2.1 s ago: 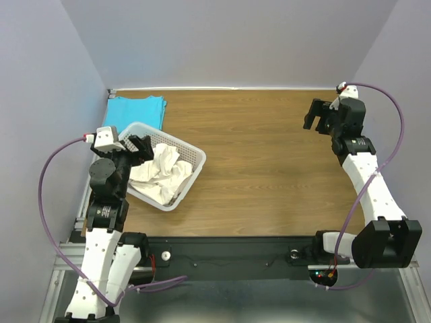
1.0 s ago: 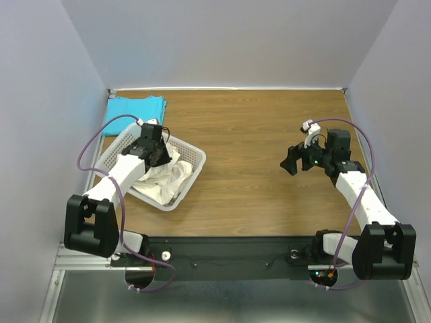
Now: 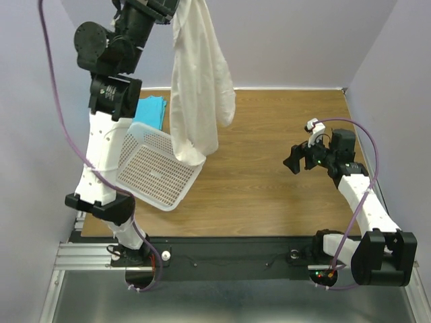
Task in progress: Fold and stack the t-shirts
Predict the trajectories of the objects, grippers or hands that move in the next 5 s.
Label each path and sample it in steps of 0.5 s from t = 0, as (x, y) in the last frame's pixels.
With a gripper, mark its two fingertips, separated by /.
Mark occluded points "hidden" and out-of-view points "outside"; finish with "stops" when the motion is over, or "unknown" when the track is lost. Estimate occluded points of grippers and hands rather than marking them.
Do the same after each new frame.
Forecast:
white t-shirt: (199, 84) (220, 83) (222, 92) (243, 93) (252, 130) (241, 143) stops
white perforated plastic basket: (151, 166) (151, 166) (151, 166) (151, 166) (151, 166) (151, 166) (151, 166) (151, 167) (154, 166) (185, 139) (294, 109)
robot's left gripper: outside outside outside outside (248, 91)/(250, 91) (187, 103)/(209, 103) (125, 139)/(147, 132) (124, 145)/(145, 138) (122, 147)/(142, 139) (109, 144)/(127, 137) (118, 141)/(136, 135)
robot's right gripper: (284, 161)/(300, 151) (285, 160)/(302, 151) (285, 160)/(303, 151) (287, 160)/(305, 151) (288, 160)/(306, 150) (254, 159)/(262, 143) (190, 150)/(198, 134) (182, 158)/(189, 146) (183, 157)/(184, 156) (212, 118)/(213, 116) (336, 117)/(339, 117)

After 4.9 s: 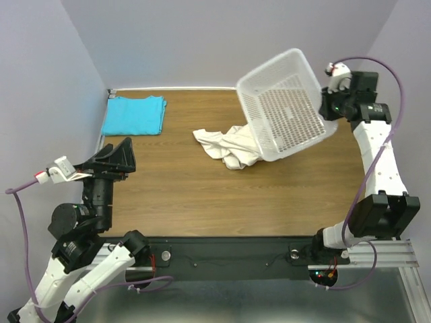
white perforated plastic basket: (287, 105) (323, 124) (330, 125) (331, 125) (331, 125) (331, 124) (330, 119) (333, 114) (340, 113) (340, 110) (339, 108)
robot's left gripper: (112, 142)/(130, 136) (135, 140)/(154, 136) (143, 141)/(162, 137) (146, 142)/(165, 138) (147, 143)/(166, 139) (145, 147)/(162, 143) (146, 149)/(163, 144) (146, 149)/(163, 144) (146, 149)/(164, 144) (147, 149)/(165, 145) (155, 148)/(173, 145)
robot's right gripper: (320, 110)/(322, 109) (354, 130)/(357, 130) (353, 125)/(369, 121) (326, 127)/(344, 119) (289, 149)/(308, 141) (299, 144)/(305, 142) (305, 134)/(307, 133) (310, 129)/(312, 128) (314, 126)/(316, 126) (315, 123)/(317, 122) (307, 118)/(327, 112)

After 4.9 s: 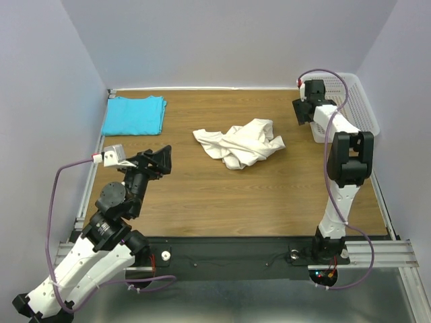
white t-shirt: (241, 143) (241, 143) (241, 143) (241, 143) (241, 143) (240, 140) (222, 141) (218, 147) (218, 150) stops
robot's left gripper: (152, 149)/(170, 145) (193, 134)/(214, 139) (225, 131)/(235, 145) (228, 133)/(234, 142) (231, 141)/(231, 141) (227, 115)/(227, 115) (213, 102)/(213, 102) (198, 120)/(198, 120) (192, 156)/(192, 156) (191, 157)/(191, 157) (177, 140)/(177, 140)
robot's right gripper: (308, 120)/(324, 115) (305, 102)/(329, 94) (277, 154)/(288, 138) (276, 159)/(287, 142) (278, 158)/(289, 142) (279, 154)/(290, 139) (275, 138)/(287, 124) (250, 129)/(260, 120) (229, 136)/(239, 128) (233, 135)/(235, 135) (259, 86)/(259, 86)

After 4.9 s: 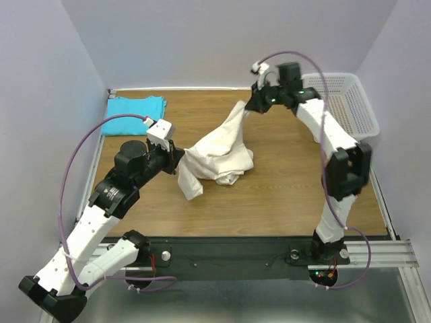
white t-shirt: (218, 155) (227, 133) (248, 132) (275, 163) (257, 189) (251, 198) (251, 199) (251, 199) (252, 200) (255, 205) (255, 205)
robot's left gripper: (184, 151)/(184, 151) (150, 114)/(150, 114) (143, 115)/(143, 115) (208, 162)/(208, 162) (224, 203)/(228, 206) (199, 158)/(216, 165) (229, 150)/(240, 160) (242, 171)/(242, 171) (238, 168)/(238, 168) (235, 215)/(240, 223) (238, 197)/(247, 209)
robot's right gripper: (246, 106)/(246, 106) (294, 49)/(294, 49) (381, 11)/(381, 11) (315, 35)/(315, 35) (269, 128)/(269, 128) (280, 166)/(280, 166) (283, 179)/(283, 179) (282, 174)/(282, 174) (277, 165)/(277, 165) (283, 188)/(284, 183) (280, 197)/(282, 184)

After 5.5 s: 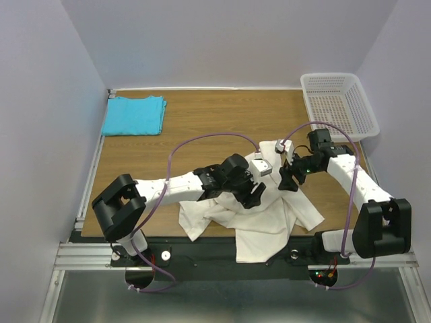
white t-shirt: (255, 205) (255, 205) (255, 205) (260, 171) (270, 140) (266, 132) (242, 155) (226, 170) stops
robot's left gripper: (252, 192)/(260, 204) (246, 200)/(253, 212) (248, 194)/(248, 194) (249, 93)/(249, 93) (278, 44)/(278, 44) (215, 93)/(215, 93) (146, 131)/(168, 126) (154, 146)/(172, 141) (185, 143)/(202, 141) (190, 142)/(207, 142) (191, 142)/(207, 142)
robot's right gripper: (278, 188)/(282, 176) (273, 191)/(275, 181) (275, 176)/(275, 176) (291, 99)/(291, 99) (339, 18)/(339, 18) (237, 122)/(237, 122) (185, 184)/(185, 184) (217, 150)/(223, 136) (267, 146)/(281, 138) (274, 156)/(280, 144) (259, 167)/(260, 155)

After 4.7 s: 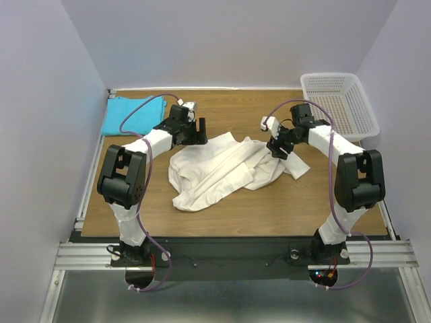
white t-shirt: (226, 170) (226, 170) (226, 170) (225, 172) (225, 178) (225, 178) (225, 177) (224, 174) stops
robot's left gripper: (191, 141)/(207, 141) (190, 145)/(206, 145) (190, 142)/(206, 142) (191, 142)/(207, 143) (190, 139)/(207, 141) (202, 133)/(217, 136) (218, 142)/(218, 142) (210, 106)/(210, 106) (184, 107)/(184, 107) (175, 121)/(175, 121) (172, 127)/(172, 127)
robot's right gripper: (272, 156)/(276, 144) (245, 172)/(248, 161) (241, 172)/(244, 169) (231, 197)/(231, 196) (254, 173)/(257, 159) (271, 151)/(279, 144) (276, 142)/(285, 135) (271, 143)/(278, 136) (266, 141)/(273, 135) (258, 152)/(265, 145) (267, 151)/(267, 151)

